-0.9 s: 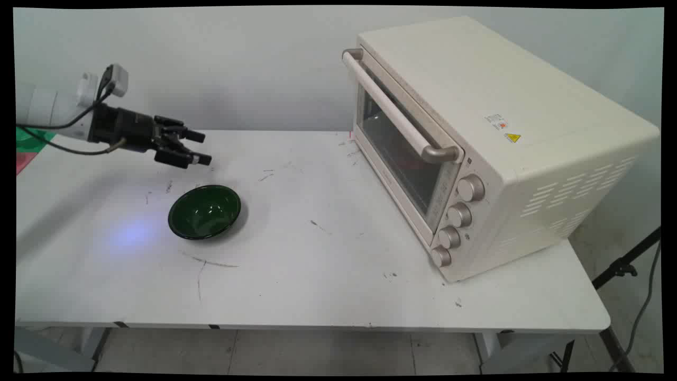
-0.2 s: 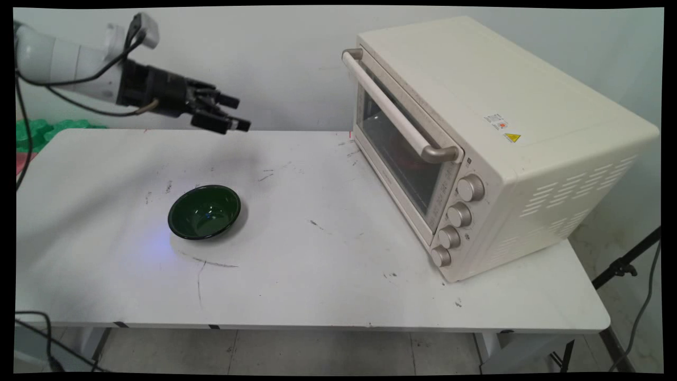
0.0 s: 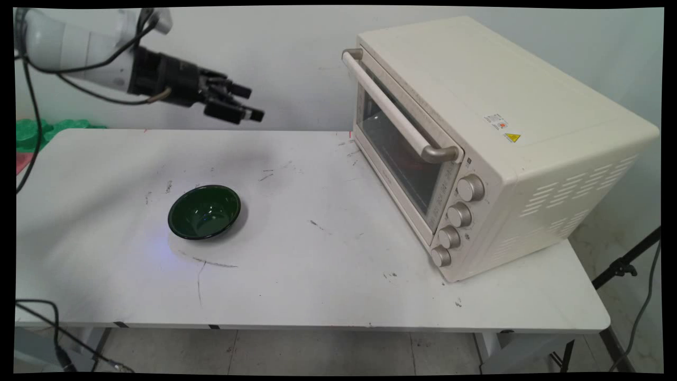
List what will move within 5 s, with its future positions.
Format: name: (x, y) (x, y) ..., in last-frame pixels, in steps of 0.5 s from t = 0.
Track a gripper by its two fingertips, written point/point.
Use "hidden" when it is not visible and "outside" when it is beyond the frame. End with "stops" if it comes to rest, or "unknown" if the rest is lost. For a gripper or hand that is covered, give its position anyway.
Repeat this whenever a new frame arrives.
glass oven door with handle: (400, 144) (400, 144) (400, 144) (400, 144) (400, 144) (399, 144) (396, 146) (389, 149) (380, 153) (369, 160) (359, 167)
black robot gripper: (262, 116)/(251, 93) (305, 89)/(295, 71) (341, 70)/(331, 57) (364, 66)/(355, 56) (380, 74)/(371, 66) (387, 81)/(379, 74) (385, 87)/(377, 80) (372, 95)/(365, 88) (357, 105)/(350, 98) (341, 120)/(334, 112) (325, 134)/(319, 127)

